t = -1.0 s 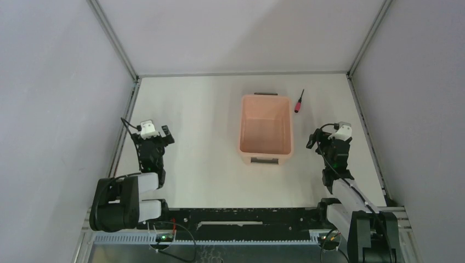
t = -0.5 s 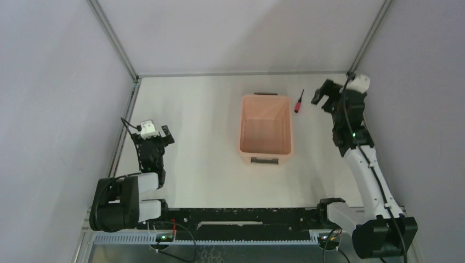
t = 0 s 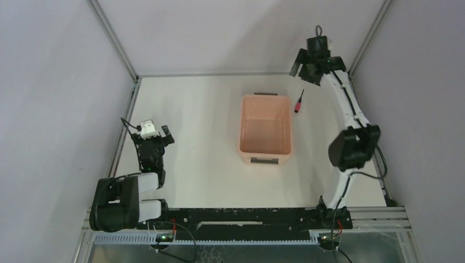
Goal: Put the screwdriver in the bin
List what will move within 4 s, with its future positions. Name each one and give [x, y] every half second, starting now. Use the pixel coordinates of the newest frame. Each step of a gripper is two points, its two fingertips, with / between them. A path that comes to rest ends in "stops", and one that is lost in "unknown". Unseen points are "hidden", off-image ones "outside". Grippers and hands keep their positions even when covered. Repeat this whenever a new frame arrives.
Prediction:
red-handled screwdriver: [299, 102] [299, 102] [299, 102] [307, 94] [292, 92] [274, 116] [261, 136] [258, 136] [256, 135]
right gripper: [291, 75]/[305, 80] [288, 94]/[303, 100] [294, 104]/[302, 106] [303, 97]/[309, 98] [289, 95]/[296, 96] [270, 120]/[277, 121] [255, 139]/[265, 141] [284, 121]/[296, 124] [309, 113]/[322, 118]

